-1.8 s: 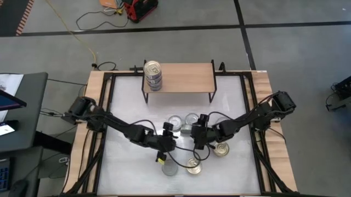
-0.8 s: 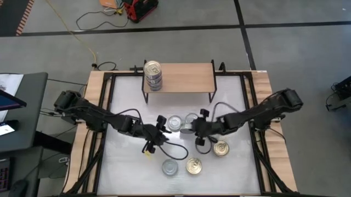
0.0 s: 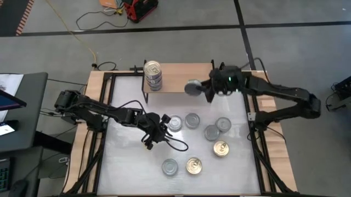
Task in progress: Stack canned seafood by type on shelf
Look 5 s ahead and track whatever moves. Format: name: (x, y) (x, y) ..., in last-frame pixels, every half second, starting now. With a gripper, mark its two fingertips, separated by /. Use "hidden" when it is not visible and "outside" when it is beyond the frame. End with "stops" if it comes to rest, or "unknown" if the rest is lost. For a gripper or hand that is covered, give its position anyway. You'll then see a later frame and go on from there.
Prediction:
silver can: (194, 88) (190, 80) (189, 76) (190, 79) stops
robot's left gripper: (171, 137)/(169, 141) (165, 138)/(163, 142) (157, 134)/(156, 138) (156, 134)/(155, 137) (157, 127)/(156, 131) (158, 123)/(158, 127) (158, 123)/(158, 127) (162, 126)/(162, 130) (162, 139)/(160, 142) (158, 144)/(157, 148) (154, 153)/(153, 157)
robot's right gripper: (196, 88)/(199, 85) (192, 79)/(194, 78) (190, 74)/(194, 74) (191, 74)/(197, 74) (195, 75)/(201, 68) (192, 106)/(196, 94) (194, 128)/(198, 116) (180, 142)/(185, 130) (174, 162)/(177, 149) (175, 162)/(178, 151) (176, 160)/(180, 150)

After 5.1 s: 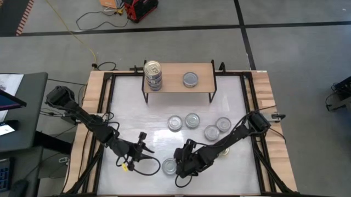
gold-lidded can: hidden (194, 166) hidden (194, 166) (194, 166) (194, 166) (194, 166) (194, 166) (194, 166) (194, 160) (193, 154)
robot's right gripper: (177, 160)/(181, 149) (177, 154)/(182, 144) (174, 155)/(179, 145) (175, 157)/(179, 147) (178, 152)/(183, 142) (193, 159)/(198, 148) (195, 162)/(198, 155) (198, 161)/(200, 156) (198, 159)/(198, 159) (198, 152)/(198, 152) (200, 140)/(201, 137)

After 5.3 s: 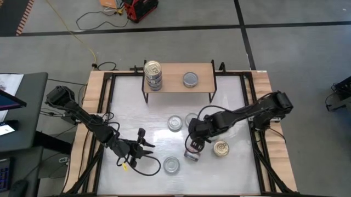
gold-lidded can: (192, 154) hidden hidden hidden hidden (180, 117) (164, 90) (152, 70) (152, 68) (154, 67) (154, 66)
robot's left gripper: (155, 147)/(153, 152) (156, 142)/(155, 147) (155, 142)/(155, 147) (149, 156)/(146, 161) (144, 157)/(141, 162) (144, 141)/(142, 146) (142, 133)/(141, 137) (143, 126)/(142, 131) (143, 124)/(143, 129) (134, 96)/(137, 101) (137, 79)/(141, 84)
robot's right gripper: (195, 141)/(199, 133) (191, 156)/(195, 143) (190, 161)/(195, 148) (190, 159)/(194, 148) (190, 153)/(193, 146) (181, 118)/(182, 111) (162, 91)/(160, 86) (155, 73)/(154, 68) (155, 71)/(154, 64) (157, 70)/(155, 63) (156, 67)/(154, 61)

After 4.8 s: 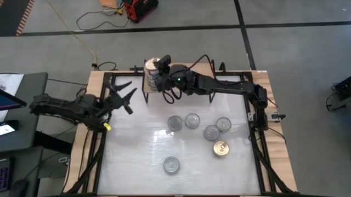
robot's left gripper: (133, 82)/(137, 88) (141, 72)/(145, 77) (146, 67)/(150, 74) (146, 65)/(150, 74) (148, 65)/(150, 71) (146, 64)/(148, 69) (145, 64)/(147, 70) (146, 65)/(148, 71) (147, 66)/(149, 73) stops
robot's right gripper: (156, 69)/(154, 63) (156, 66)/(154, 59) (155, 67)/(154, 60) (155, 68)/(153, 61) (154, 69)/(153, 62) (154, 69)/(153, 60) (157, 72)/(155, 59) (160, 76)/(159, 62) (157, 72)/(158, 56) (156, 71)/(157, 55) (154, 76)/(155, 60)

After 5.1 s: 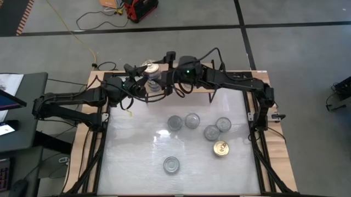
robot's left gripper: (147, 67)/(149, 75) (148, 67)/(150, 75) (148, 67)/(150, 75) (148, 67)/(150, 76) (148, 68)/(150, 76) (147, 68)/(149, 77) (154, 82)/(156, 92) (162, 104)/(161, 115) (168, 115)/(167, 125) (173, 116)/(175, 126) (174, 132)/(173, 143)
robot's right gripper: (152, 78)/(153, 61) (148, 78)/(149, 61) (149, 73)/(150, 57) (150, 71)/(151, 55) (149, 72)/(151, 56) (151, 71)/(154, 54) (166, 75)/(168, 58) (175, 92)/(177, 77) (184, 113)/(188, 100) (189, 128)/(194, 115) (192, 144)/(197, 132)

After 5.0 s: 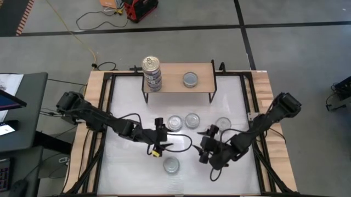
silver can: (175, 123) (175, 123) (173, 127) (171, 131) (167, 135) (167, 135) (167, 135) (167, 135) (167, 134) (166, 131) (160, 123)
robot's left gripper: (174, 132)/(173, 143) (175, 123)/(176, 133) (173, 117)/(175, 124) (169, 127)/(169, 134) (164, 126)/(165, 134) (163, 124)/(165, 130) (163, 129)/(163, 129) (162, 129)/(162, 129) (161, 129)/(161, 129) (159, 125)/(159, 125) (157, 127)/(157, 127)
robot's right gripper: (192, 144)/(197, 132) (196, 141)/(199, 129) (191, 139)/(194, 127) (187, 139)/(190, 127) (189, 146)/(191, 133) (189, 147)/(190, 134) (187, 151)/(187, 139) (182, 150)/(181, 138) stops

